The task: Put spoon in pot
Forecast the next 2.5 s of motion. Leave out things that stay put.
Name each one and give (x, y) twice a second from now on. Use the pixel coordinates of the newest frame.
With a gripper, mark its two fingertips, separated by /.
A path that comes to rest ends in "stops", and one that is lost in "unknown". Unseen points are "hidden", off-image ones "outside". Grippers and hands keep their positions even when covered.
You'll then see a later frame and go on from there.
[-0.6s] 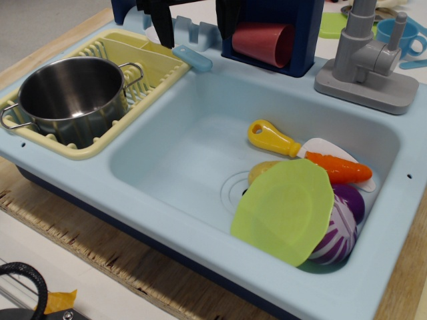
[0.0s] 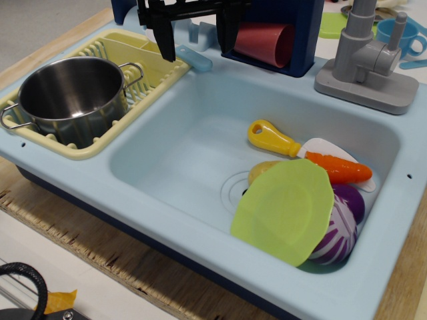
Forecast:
white spoon with blue handle: (178, 49) (178, 49) (177, 49) (169, 45) (157, 38) (147, 33)
black robot gripper: (171, 61)/(226, 53) (169, 65)/(222, 57) (175, 70)/(217, 63) (173, 71)/(206, 65) (165, 69)/(191, 63) (159, 68)/(180, 62)

